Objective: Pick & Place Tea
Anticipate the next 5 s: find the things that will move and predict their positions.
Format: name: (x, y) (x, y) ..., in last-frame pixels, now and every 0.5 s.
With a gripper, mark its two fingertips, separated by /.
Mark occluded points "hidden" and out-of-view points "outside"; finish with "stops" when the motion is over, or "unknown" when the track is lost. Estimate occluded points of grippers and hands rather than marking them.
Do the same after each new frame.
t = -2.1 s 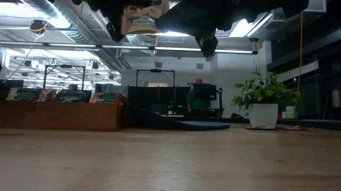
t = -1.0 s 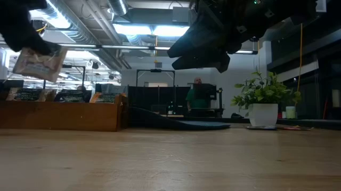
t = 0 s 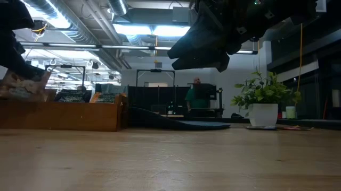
beige tea packet: (25, 86) (24, 85) (28, 104) stops
dark blue tea packet: (262, 128) (262, 128) (262, 128) (262, 128) (262, 128) (262, 128) (256, 128) (244, 129) (221, 135) stops
robot's left gripper: (31, 76)/(31, 76) (32, 74)/(32, 74) (40, 75)/(39, 74) (47, 54)/(44, 49) (81, 35)/(78, 28) (127, 56)/(125, 50) (145, 50)/(144, 44) (148, 48)/(147, 42) (150, 45)/(149, 38) (169, 58)/(170, 53) (207, 117)/(210, 116)
robot's right gripper: (169, 56)/(174, 67) (169, 57)/(174, 67) (169, 57)/(174, 67) (169, 58)/(175, 69) (207, 90)/(211, 91) (244, 103)/(247, 101) (258, 128)/(260, 126) (242, 137)/(242, 137) (198, 86)/(198, 88) (218, 74)/(218, 74) (253, 106)/(254, 107)

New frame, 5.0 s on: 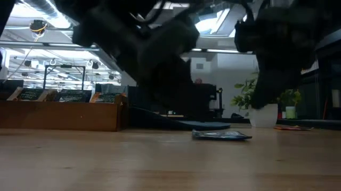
dark blue tea packet: (221, 135) (214, 133) (210, 131) (206, 126) (200, 117) (172, 76) (157, 43) (153, 32) (150, 30) (145, 34) (103, 56)
robot's left gripper: (207, 117)/(210, 116) (191, 134)/(194, 135) (192, 133)/(195, 133) (192, 133)/(196, 134) (189, 61)/(192, 56) (150, 27)/(150, 19) (139, 43)/(141, 37) (143, 42)/(144, 35) (150, 33)/(150, 29) (143, 32)/(143, 32) (87, 60)/(87, 60)
robot's right gripper: (253, 106)/(254, 107) (247, 140)/(254, 144) (214, 125)/(227, 135) (212, 127)/(215, 129) (216, 127)/(217, 128) (185, 87)/(186, 88) (167, 48)/(168, 49) (164, 40)/(165, 42) (161, 38)/(163, 41) (161, 49)/(164, 54) (165, 58)/(169, 68)

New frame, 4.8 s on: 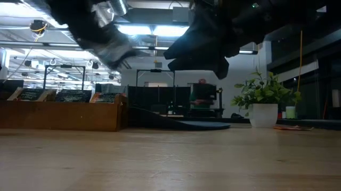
dark blue tea packet: (112, 47) (89, 68) (70, 85) (64, 95) (63, 103) stops
orange tea packet: (293, 128) (293, 128) (293, 128) (293, 128) (293, 128) (293, 128) (293, 128) (293, 128) (283, 128) (266, 129) (245, 130)
robot's left gripper: (110, 41)/(110, 41) (71, 72)/(71, 72) (69, 81)/(69, 81) (62, 88)/(62, 88) (66, 89)/(61, 88) (70, 83)/(65, 80) (104, 61)/(100, 56) (141, 2)/outside (161, 45)/(160, 40) (173, 41)/(173, 35) (173, 41)/(173, 36)
robot's right gripper: (165, 58)/(169, 68) (166, 59)/(170, 69) (168, 64)/(172, 73) (168, 65)/(172, 74) (169, 66)/(173, 75) (199, 73)/(202, 78) (251, 99)/(254, 99) (268, 103)/(268, 102) (285, 114)/(285, 113) (300, 130)/(300, 130) (249, 122)/(249, 122)

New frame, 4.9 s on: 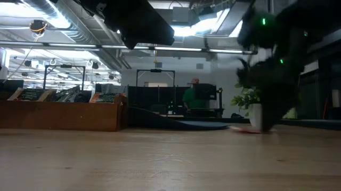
orange tea packet: (252, 129) (217, 134) (202, 135) (200, 134) (199, 133) (198, 131) (192, 125) (170, 106) (163, 99) (135, 76) (102, 47)
robot's left gripper: (173, 41)/(173, 36) (169, 54)/(169, 46) (185, 119)/(185, 119) (181, 138)/(181, 139) (185, 136)/(185, 136) (185, 135)/(185, 135) (170, 79)/(170, 78) (162, 92)/(164, 88) (160, 92)/(160, 91) (135, 74)/(135, 74) (98, 44)/(98, 44)
robot's right gripper: (267, 132)/(267, 132) (228, 91)/(228, 91) (233, 108)/(233, 109) (220, 128)/(226, 139) (201, 120)/(209, 133) (204, 126)/(204, 127) (195, 117)/(195, 117) (179, 93)/(179, 94) (174, 83)/(174, 84) (176, 85)/(177, 90) (177, 89)/(179, 95)

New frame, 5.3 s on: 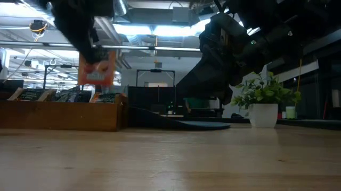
orange tea packet: (97, 68) (101, 85) (102, 86) (101, 91) (101, 95) (100, 102) (99, 99) (99, 98) (99, 100) stops
robot's left gripper: (93, 61)/(93, 61) (99, 81)/(99, 81) (99, 82)/(99, 82) (97, 89)/(97, 89) (99, 89)/(99, 89) (98, 92)/(96, 90) (96, 86)/(94, 84) (95, 69)/(93, 65) (97, 39)/(93, 33) (87, 9)/outside outside
robot's right gripper: (177, 89)/(179, 95) (177, 89)/(179, 95) (177, 89)/(179, 95) (177, 89)/(179, 95) (177, 89)/(179, 95) (178, 83)/(179, 91) (228, 14)/(218, 27) outside/(278, 4) outside/(307, 7) (309, 24)/(294, 33) (295, 59)/(285, 65)

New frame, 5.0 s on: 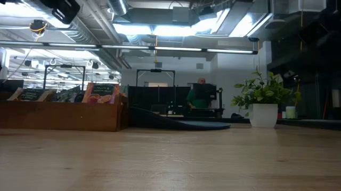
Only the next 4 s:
robot's left gripper: outside outside outside (43, 12)/(31, 6) (38, 26)/(24, 21) stops
robot's right gripper: (295, 59)/(285, 65) (297, 69)/(287, 74) (292, 72)/(284, 77) (286, 77)/(279, 81) stops

